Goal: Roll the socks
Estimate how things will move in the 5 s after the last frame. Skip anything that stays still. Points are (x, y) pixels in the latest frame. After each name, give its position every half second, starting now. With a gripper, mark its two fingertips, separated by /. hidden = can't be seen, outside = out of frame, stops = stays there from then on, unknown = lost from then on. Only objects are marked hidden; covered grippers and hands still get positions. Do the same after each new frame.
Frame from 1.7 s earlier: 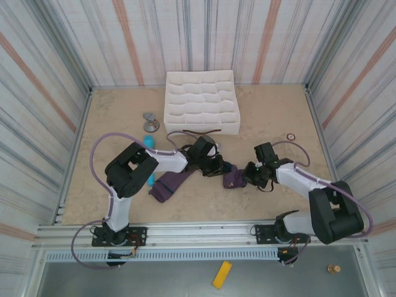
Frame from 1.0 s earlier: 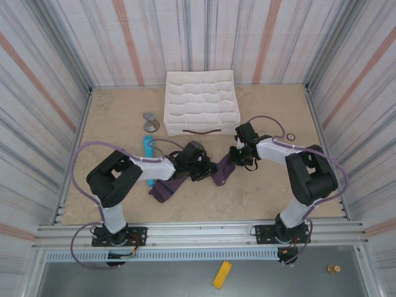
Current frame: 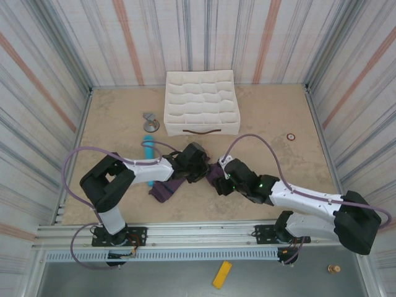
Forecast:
rolled purple sock: (219, 172) (220, 171) (222, 170) (222, 169) (222, 167) (222, 166) (222, 164) (223, 164) (224, 164) (228, 166) (222, 165)
robot's left gripper: (207, 173)/(209, 171) (207, 174)/(209, 172) (207, 174)/(209, 172) (204, 175)/(212, 169) (203, 175)/(216, 165) (206, 169)/(217, 161) (208, 171)/(217, 165) (212, 168)/(219, 162) (212, 166)/(218, 162) (216, 167)/(219, 165) (211, 166)/(215, 164)
robot's right gripper: (212, 181)/(226, 173) (208, 184)/(219, 175) (208, 181)/(217, 175) (212, 177)/(214, 176) (214, 174)/(216, 173) (218, 171)/(219, 171) (218, 169)/(219, 169) (219, 169)/(220, 170) (220, 170)/(222, 170) (223, 172)/(228, 173) (219, 178)/(234, 173)

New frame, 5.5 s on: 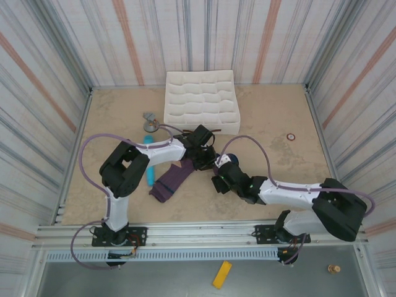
robot's left gripper: (214, 167)/(218, 165) (214, 168)/(218, 166) (210, 170)/(221, 164) (211, 167)/(222, 160) (213, 165)/(223, 159) (216, 165)/(224, 160) (219, 164)/(222, 162) (217, 167)/(220, 165) (216, 172)/(219, 170) (213, 174)/(216, 173) (209, 175)/(216, 171)
robot's right gripper: (213, 178)/(228, 169) (215, 172)/(222, 167) (217, 171)/(220, 170) (227, 171)/(229, 171) (225, 166)/(227, 167) (224, 166)/(226, 166) (225, 167)/(233, 171) (218, 173)/(234, 167) (212, 182)/(226, 172) (215, 182)/(225, 174) (218, 177)/(220, 176)

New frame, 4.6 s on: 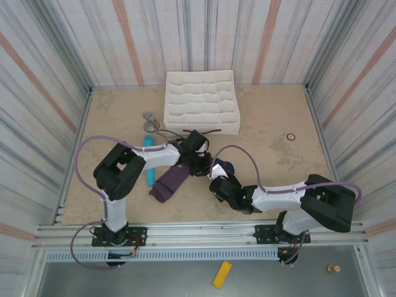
rolled purple sock: (223, 170) (222, 165) (221, 163) (225, 163) (227, 162) (229, 162) (233, 163) (233, 167) stops
robot's left gripper: (213, 174)/(216, 173) (206, 175)/(216, 170) (205, 175)/(217, 169) (209, 172)/(220, 167) (213, 168)/(223, 163) (221, 165)/(228, 162) (229, 164)/(232, 163) (228, 168)/(231, 168) stops
robot's right gripper: (216, 181)/(223, 175) (218, 176)/(220, 175) (222, 172)/(223, 171) (226, 170)/(227, 171) (227, 170)/(228, 171) (229, 170)/(230, 171) (233, 169)/(240, 177) (234, 164)/(246, 172) (229, 163)/(239, 168) (228, 165)/(239, 169) (228, 171)/(240, 177)

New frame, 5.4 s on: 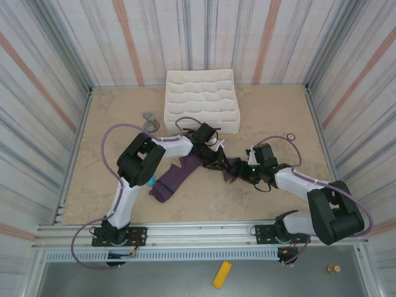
rolled purple sock: (231, 170) (232, 170) (235, 170) (241, 168) (242, 157) (239, 143) (235, 128) (233, 119) (229, 115) (224, 114) (220, 117)
white divided organizer box: (202, 102) (201, 102) (201, 101) (200, 101) (200, 101) (200, 101) (200, 101) (200, 103) (207, 113) (211, 119) (210, 119)
robot's left gripper: (227, 170)/(230, 170) (227, 170)/(230, 169) (225, 170)/(232, 168) (222, 167)/(230, 164) (211, 151)/(219, 148) (172, 121)/(184, 118) (160, 117)/(171, 116) (163, 120)/(167, 120) (170, 132)/(171, 132) (171, 138)/(171, 138) (171, 138)/(172, 138)
robot's right gripper: (228, 171)/(239, 176) (230, 173)/(235, 175) (233, 173)/(236, 174) (242, 172)/(244, 173) (243, 159)/(245, 160) (239, 134)/(241, 135) (235, 127)/(238, 127) (235, 127)/(237, 127) (233, 120)/(236, 120) (228, 119)/(231, 119) (223, 121)/(225, 120)

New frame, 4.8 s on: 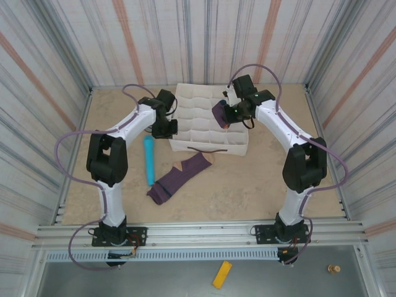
rolled purple sock: (221, 114) (219, 122) (218, 123) (217, 123) (218, 127) (219, 129) stops
robot's right gripper: (224, 119)/(226, 118) (221, 127)/(224, 126) (221, 127)/(223, 126) (220, 128)/(223, 127) (220, 131)/(223, 130) (223, 134)/(225, 133) (223, 135)/(225, 134) (224, 136)/(226, 135) (224, 135)/(226, 134) (222, 135)/(229, 134) (222, 134)/(232, 132)

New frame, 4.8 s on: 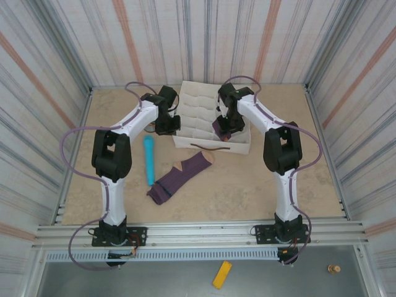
robot's right gripper: (221, 135)/(231, 133) (222, 133)/(232, 131) (219, 130)/(233, 127) (214, 122)/(231, 118) (214, 127)/(233, 122) (218, 127)/(228, 124) (221, 129)/(224, 128) (222, 133)/(226, 131) (221, 134)/(224, 133) (218, 136)/(221, 135) (222, 133)/(225, 132)

